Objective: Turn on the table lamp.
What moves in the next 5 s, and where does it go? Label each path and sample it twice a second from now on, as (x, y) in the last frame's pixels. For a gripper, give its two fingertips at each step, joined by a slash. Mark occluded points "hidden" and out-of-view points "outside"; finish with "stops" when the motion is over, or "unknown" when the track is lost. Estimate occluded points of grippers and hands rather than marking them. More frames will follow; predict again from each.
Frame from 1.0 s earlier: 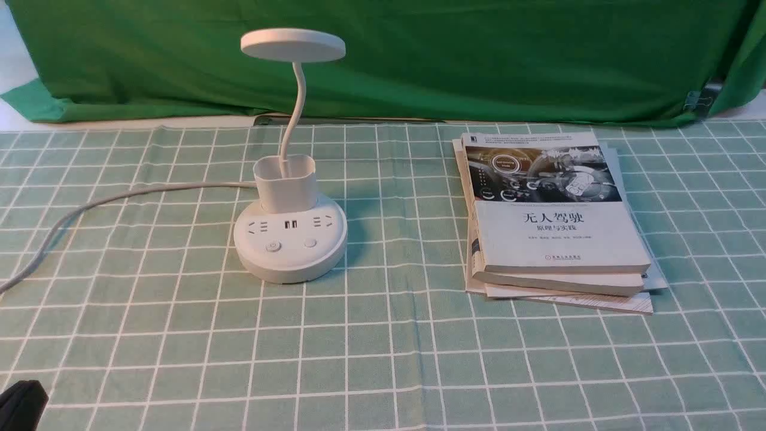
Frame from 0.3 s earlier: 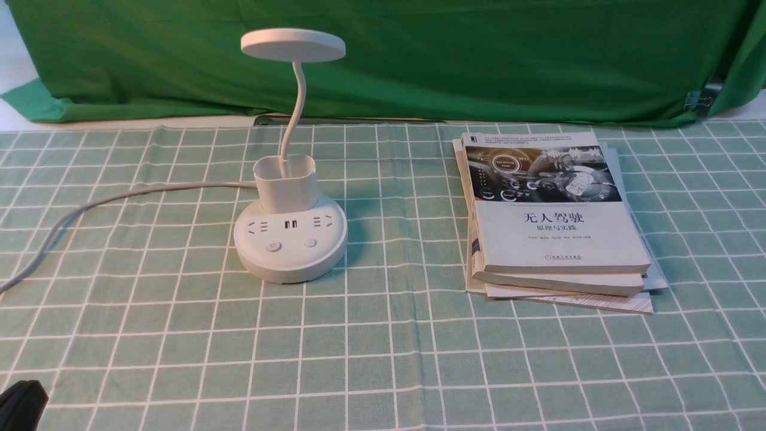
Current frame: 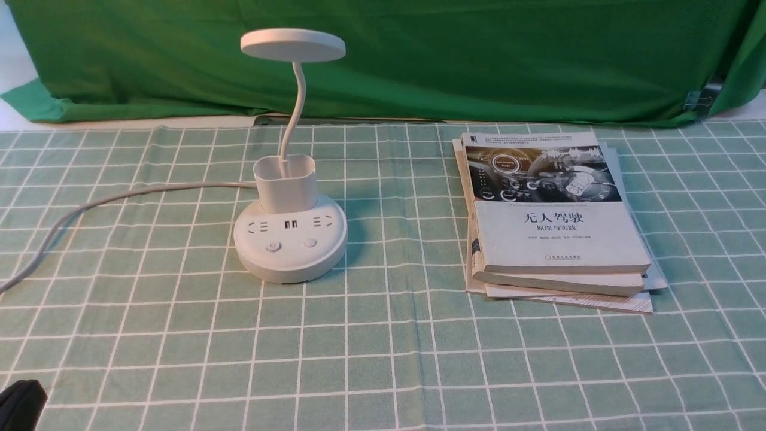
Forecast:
robot's left gripper: (45, 382)/(47, 383) outside outside (213, 269)/(215, 269) (325, 236)/(325, 237) (337, 236)/(337, 236) (338, 236)/(338, 236) (339, 242)/(339, 242) (332, 247)/(332, 247) (357, 198)/(357, 198) (242, 54)/(242, 54)

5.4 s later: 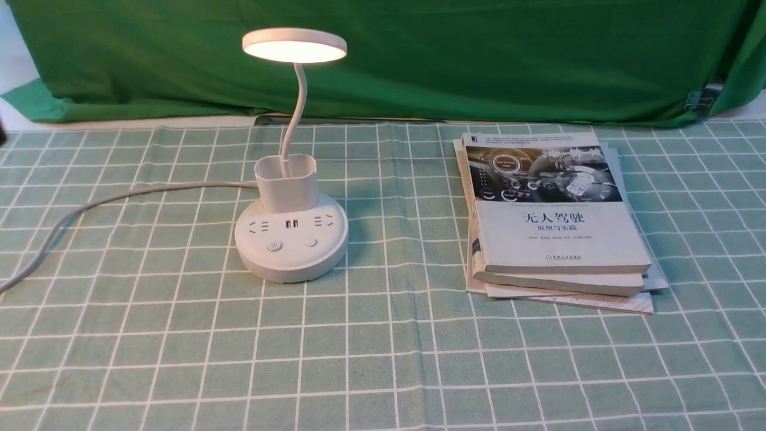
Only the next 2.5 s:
robot's left gripper: outside outside (28, 373)/(29, 373) (38, 376)/(38, 376) stops

